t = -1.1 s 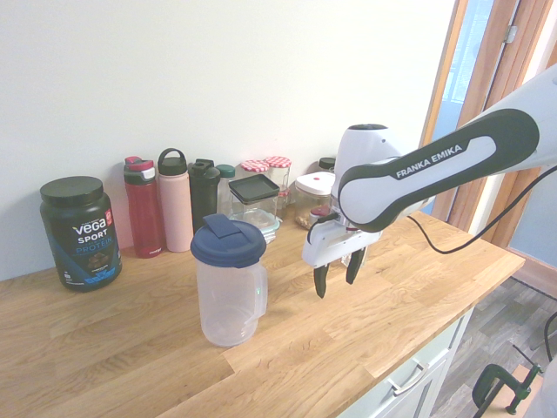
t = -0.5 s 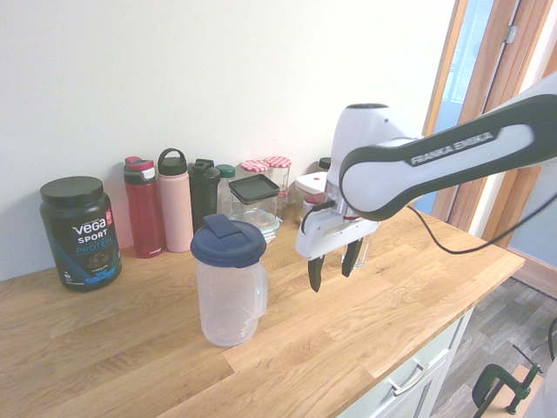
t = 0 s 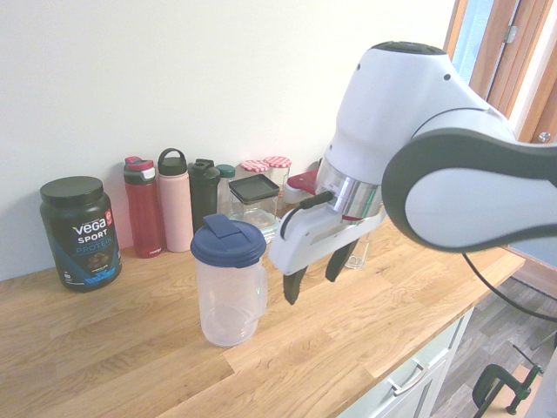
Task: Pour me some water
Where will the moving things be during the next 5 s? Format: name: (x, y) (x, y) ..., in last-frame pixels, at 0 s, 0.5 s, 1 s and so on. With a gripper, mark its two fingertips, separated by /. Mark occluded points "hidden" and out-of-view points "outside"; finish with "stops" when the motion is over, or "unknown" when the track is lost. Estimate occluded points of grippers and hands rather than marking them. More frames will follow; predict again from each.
clear plastic pitcher with blue lid: (230, 280) (230, 280) (230, 280) (230, 279) (229, 274) (278, 258) (393, 233) (432, 224) (415, 208) (409, 200) (408, 194)
Franka robot gripper: (292, 304)/(331, 281) (245, 303)/(285, 283) (234, 300)/(267, 283) (242, 294)/(264, 281) (248, 287)/(263, 277) (306, 261)/(315, 256) (430, 225)/(427, 220) (467, 215)/(463, 211) (444, 195)/(441, 191) (433, 184)/(430, 181) (428, 177)/(424, 174)

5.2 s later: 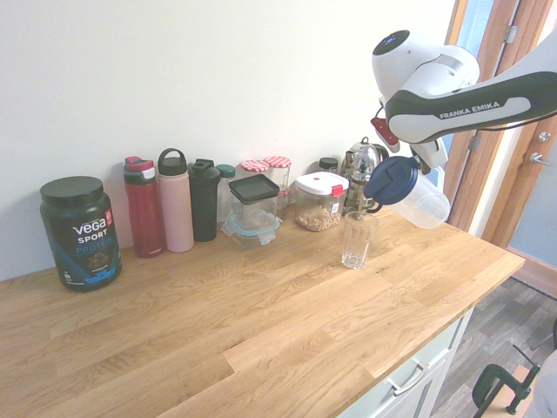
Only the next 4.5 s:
clear plastic pitcher with blue lid: (408, 192) (423, 186) (433, 183) (420, 188) (406, 192) (385, 214) (321, 233) (255, 254) (232, 269) (234, 276)
Franka robot gripper: (426, 174)/(422, 172) (445, 170)/(440, 167) (459, 168)/(454, 164) (446, 178)/(443, 175) (433, 189)/(432, 185) (413, 214)/(416, 210) (346, 241)/(355, 235) (273, 267)/(286, 260) (244, 283)/(261, 275) (243, 289)/(264, 280)

